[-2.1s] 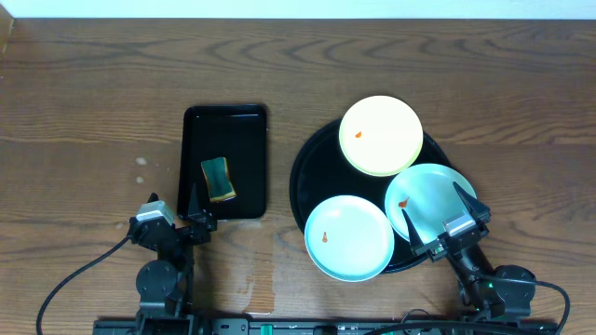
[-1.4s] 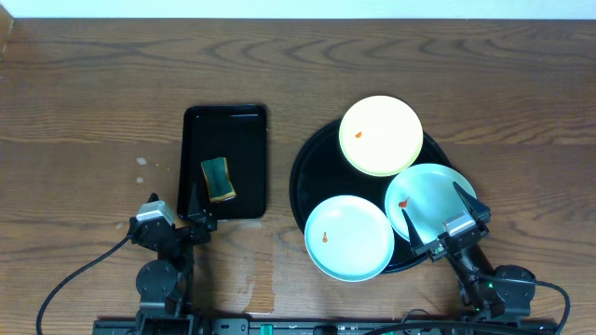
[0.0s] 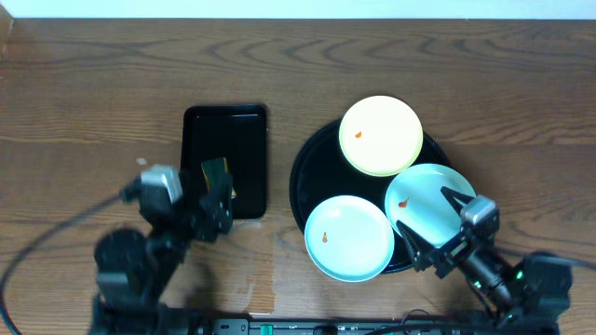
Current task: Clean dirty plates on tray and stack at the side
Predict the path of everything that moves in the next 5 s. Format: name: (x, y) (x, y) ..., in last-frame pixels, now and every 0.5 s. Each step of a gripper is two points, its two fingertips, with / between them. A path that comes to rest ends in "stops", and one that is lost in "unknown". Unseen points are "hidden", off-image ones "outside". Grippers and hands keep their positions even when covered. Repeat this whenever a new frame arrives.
green and yellow sponge: (218, 180) (218, 180) (218, 180) (221, 177) (229, 171) (234, 171) (234, 175) (233, 178) (234, 180) (233, 177) (232, 174)
robot's left gripper: (195, 160)/(237, 170) (211, 154)/(248, 152) (208, 162)/(237, 155) (223, 170)/(231, 167) (240, 160)/(241, 159) (232, 157)/(245, 156) (244, 168)/(246, 168) (230, 168)/(250, 167) (240, 170)/(248, 170) (241, 174)/(243, 174) (241, 166)/(243, 166)
robot's right gripper: (400, 220)/(442, 190) (412, 173)/(453, 163) (415, 163)/(449, 163) (418, 167)/(449, 168) stops

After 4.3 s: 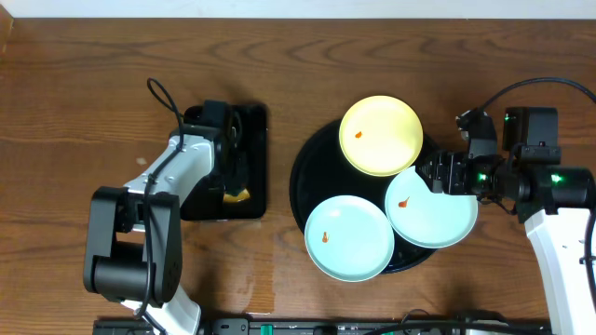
green and yellow sponge: (234, 180) (232, 174) (232, 175) (233, 178) (233, 181) (227, 166) stops
yellow plate: (381, 136) (381, 136) (381, 136) (381, 136) (381, 136) (381, 136) (376, 136) (361, 147) (360, 154) stops
robot's left gripper: (243, 171)/(245, 171) (240, 162)/(242, 162) (241, 176)/(243, 176) (241, 167)/(243, 167) (242, 172)/(244, 172) (235, 153)/(237, 153) stops
robot's right gripper: (419, 167)/(448, 168) (419, 167)/(448, 168) (421, 163)/(450, 164) (423, 145)/(442, 146) (420, 142)/(434, 143) (423, 136)/(434, 137) (413, 139)/(419, 140) (398, 143)/(398, 143) (396, 147)/(407, 148) (397, 142)/(404, 141) (396, 144)/(396, 144)

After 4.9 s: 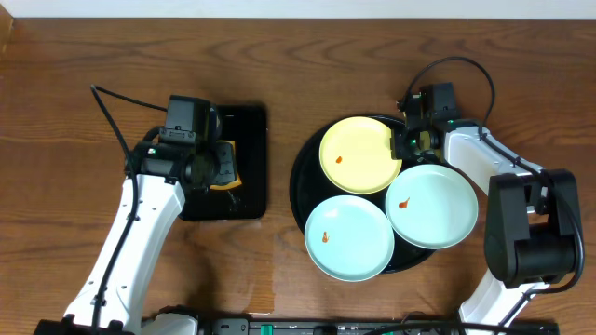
green and yellow sponge: (223, 165) (228, 168) (231, 176) (276, 135) (333, 132) (352, 151) (341, 155) (327, 153) (319, 149) (316, 140) (309, 139)
yellow plate: (361, 155) (361, 155) (361, 155) (360, 155) (359, 155) (359, 155) (359, 156) (362, 156) (374, 151) (404, 136) (407, 134)
pale green plate: (431, 207) (431, 207) (431, 207) (431, 207) (431, 207) (431, 207) (431, 207) (430, 210) (429, 214) (426, 219) (425, 220)
light blue plate: (349, 238) (349, 238) (349, 238) (349, 238) (349, 238) (349, 238) (349, 238) (347, 237) (342, 235) (337, 231) (335, 230)
robot's left gripper: (231, 153)/(233, 153) (236, 157)/(238, 157) (239, 167)/(241, 166) (262, 111)/(264, 111) (357, 120)/(359, 120) (370, 148)/(372, 148) (343, 153)/(345, 153) (326, 138)/(328, 139) (328, 144)/(331, 144) (329, 132)/(331, 132) (328, 120)/(330, 120)
robot's right gripper: (396, 144)/(396, 144) (396, 145)/(396, 145) (396, 145)/(396, 145) (396, 147)/(396, 147) (396, 148)/(396, 148) (397, 150)/(397, 150) (396, 152)/(396, 152) (396, 153)/(396, 153) (411, 148)/(411, 148) (445, 118)/(445, 118) (436, 122)/(436, 122)

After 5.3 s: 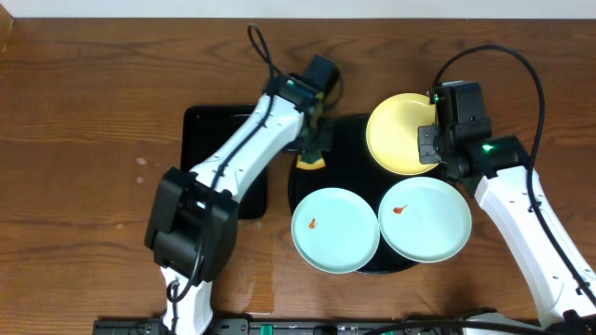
green and yellow sponge: (312, 147) (237, 147) (223, 169) stops
yellow plate: (407, 134) (408, 134) (408, 134) (412, 135) (421, 138) (422, 138) (422, 138) (420, 136) (410, 129) (399, 121) (393, 117)
robot's left gripper: (323, 138)/(325, 138) (240, 129)/(242, 129) (220, 156)/(242, 153) (214, 156)/(248, 152) stops
robot's right gripper: (441, 134)/(441, 134) (448, 135)/(451, 135) (443, 131)/(454, 132) (442, 133)/(453, 133) (436, 138)/(450, 138) (454, 129)/(472, 128) (460, 127)/(478, 125) (460, 134)/(460, 134) (475, 117)/(475, 117) (443, 107)/(443, 107) (424, 107)/(424, 107)

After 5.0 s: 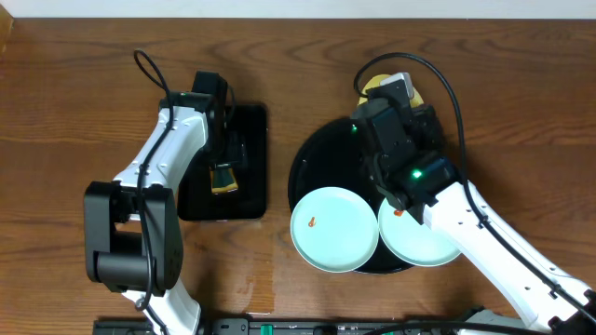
yellow plate: (393, 116) (395, 116) (395, 117) (396, 118) (395, 119) (394, 121) (395, 128) (414, 132) (445, 139) (478, 150) (511, 161)
robot's right gripper: (424, 107)/(424, 107) (429, 106)/(429, 106) (429, 106)/(429, 106) (430, 106)/(430, 106) (431, 105)/(431, 105) (427, 106)/(427, 106) (431, 111)/(431, 111) (444, 119)/(444, 119) (535, 142)/(535, 142) (560, 191)/(562, 195) (518, 141)/(536, 166)

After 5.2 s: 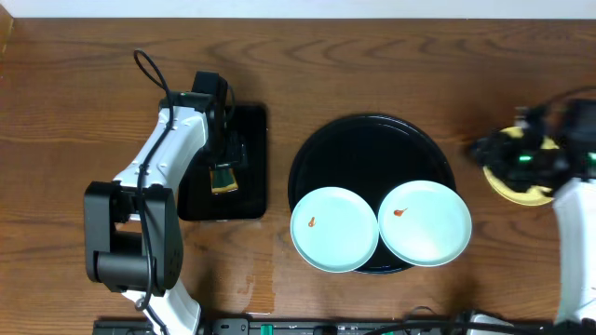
green and yellow sponge: (222, 172) (222, 172) (222, 172) (222, 172) (222, 172) (222, 172) (222, 172) (223, 172) (228, 173) (235, 175) (235, 177)
pale green plate: (425, 223) (422, 212) (419, 200) (416, 186) (409, 167) (403, 167) (400, 165) stops
light blue plate: (334, 229) (329, 225) (323, 220) (319, 217) stops
robot's left gripper: (213, 156)/(249, 152) (213, 156)/(249, 152) (213, 156)/(249, 152) (213, 156)/(249, 152) (213, 156)/(249, 152) (214, 153)/(249, 149) (224, 160)/(259, 154) (229, 159)/(233, 158) (244, 161)/(247, 161) (238, 162)/(253, 160) (244, 169)/(246, 169)
robot's right gripper: (461, 150)/(482, 165) (445, 209)/(472, 219) (453, 247)/(457, 250) (462, 184)/(462, 184) (446, 173)/(446, 173) (441, 174)/(441, 174) (444, 165)/(444, 165) stops

